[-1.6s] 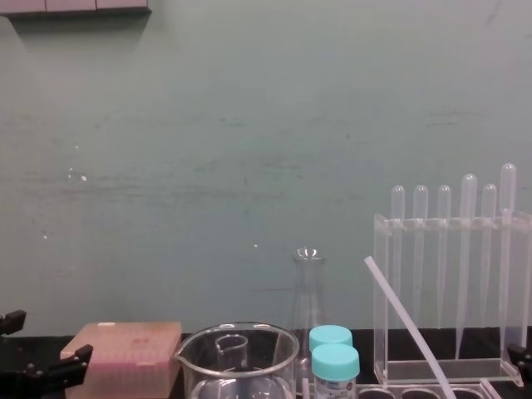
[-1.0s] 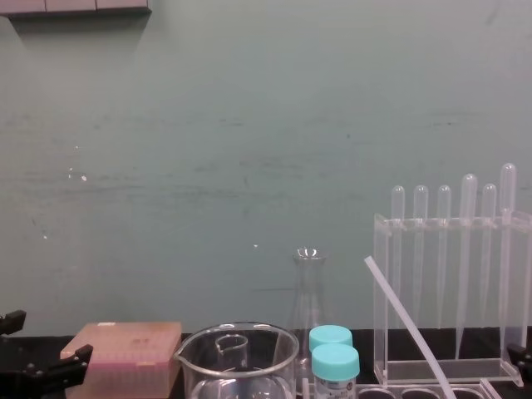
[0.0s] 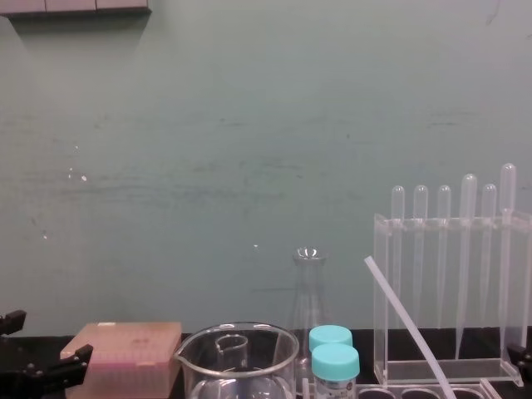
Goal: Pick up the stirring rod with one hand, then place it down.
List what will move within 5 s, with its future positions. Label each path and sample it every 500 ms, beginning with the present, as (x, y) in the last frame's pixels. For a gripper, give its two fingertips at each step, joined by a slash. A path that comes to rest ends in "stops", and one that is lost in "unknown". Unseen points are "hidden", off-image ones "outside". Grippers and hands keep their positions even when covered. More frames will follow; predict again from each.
right black gripper: (511, 352)/(530, 320) (517, 294)/(530, 257) (523, 235)/(530, 194) (439, 221)/(504, 177) (389, 262)/(440, 228) (369, 298)/(415, 267) (366, 309)/(410, 279) (366, 308)/(409, 279) (374, 302)/(400, 284) (386, 297)/(396, 289) (390, 285)/(397, 280)

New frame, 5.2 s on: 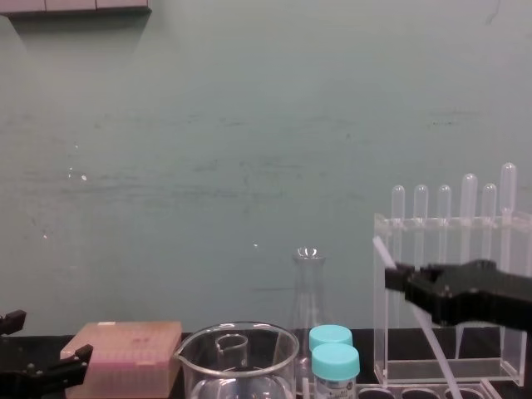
white stirring rod: (428, 337) (418, 266) (432, 259) (443, 253) stops
right black gripper: (390, 278)/(398, 273) (389, 197)/(398, 193) (406, 189)/(416, 185) (419, 183)/(429, 178) stops

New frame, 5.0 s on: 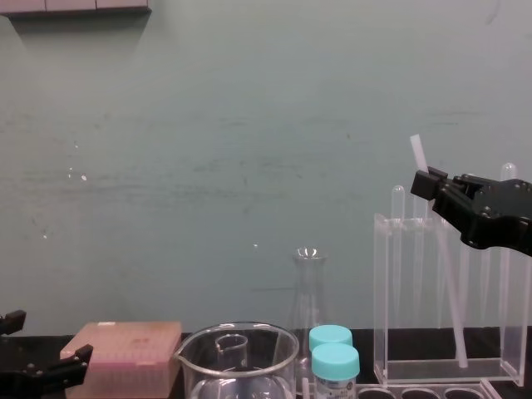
white stirring rod: (441, 251) (441, 251) (441, 256) (441, 262) (440, 270) (429, 303) (420, 332) (421, 340) (421, 347) (423, 349) (425, 351)
right black gripper: (418, 181)/(428, 176) (418, 181)/(428, 176) (417, 187)/(427, 181) (416, 192)/(426, 186) (414, 199)/(424, 193) (397, 239)/(406, 233) (382, 275)/(391, 268) (380, 282)/(389, 275) (381, 277)/(393, 265) (401, 252)/(428, 232) (421, 228)/(464, 199)

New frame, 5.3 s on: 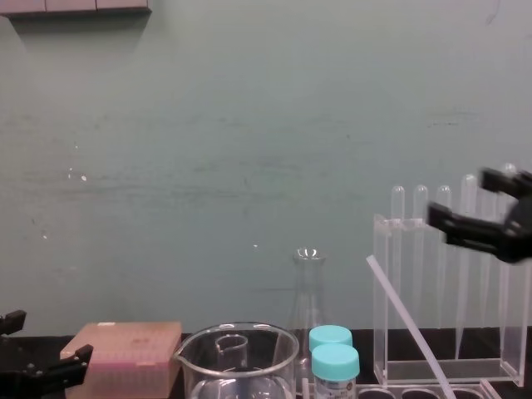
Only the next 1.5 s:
right black gripper: (433, 213)/(485, 179) (466, 295)/(519, 264) (479, 327)/(530, 296) (479, 324)/(530, 293)

